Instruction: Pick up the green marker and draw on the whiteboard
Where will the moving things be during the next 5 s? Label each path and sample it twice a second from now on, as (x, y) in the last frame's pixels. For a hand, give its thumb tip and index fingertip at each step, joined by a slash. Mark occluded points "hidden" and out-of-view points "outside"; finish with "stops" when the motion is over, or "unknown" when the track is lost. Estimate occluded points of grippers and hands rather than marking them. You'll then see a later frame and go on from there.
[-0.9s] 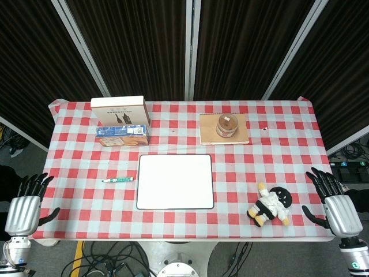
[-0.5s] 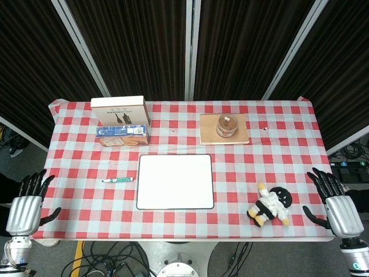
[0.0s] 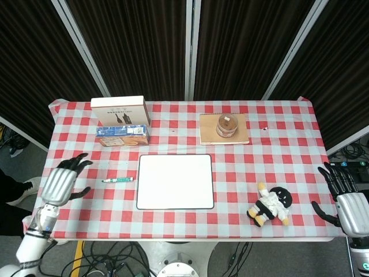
green marker: (118, 180) (118, 180) (118, 180) (118, 180) (117, 180) (121, 177) (143, 172) (161, 174) (164, 175) (163, 184) (167, 179)
left robot hand: (90, 188)/(92, 163) (117, 186)/(121, 170) (127, 186)/(131, 175) (126, 185)/(129, 176) (124, 184)/(127, 176) (127, 181)/(128, 172) (148, 173)/(148, 166) (167, 173)/(166, 168) (169, 175)/(168, 170) (167, 184)/(166, 178) (172, 179)/(171, 173)

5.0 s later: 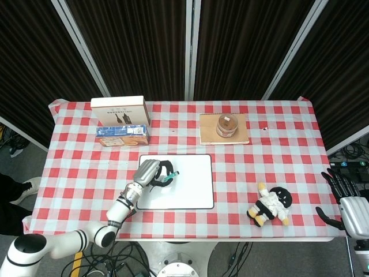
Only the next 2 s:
green marker: (167, 179) (165, 178) (177, 185) (154, 168) (121, 162)
left robot hand: (172, 179)/(171, 173) (171, 178)/(170, 173) (184, 185)/(182, 179) (161, 168)/(161, 162) (127, 164)/(130, 156)

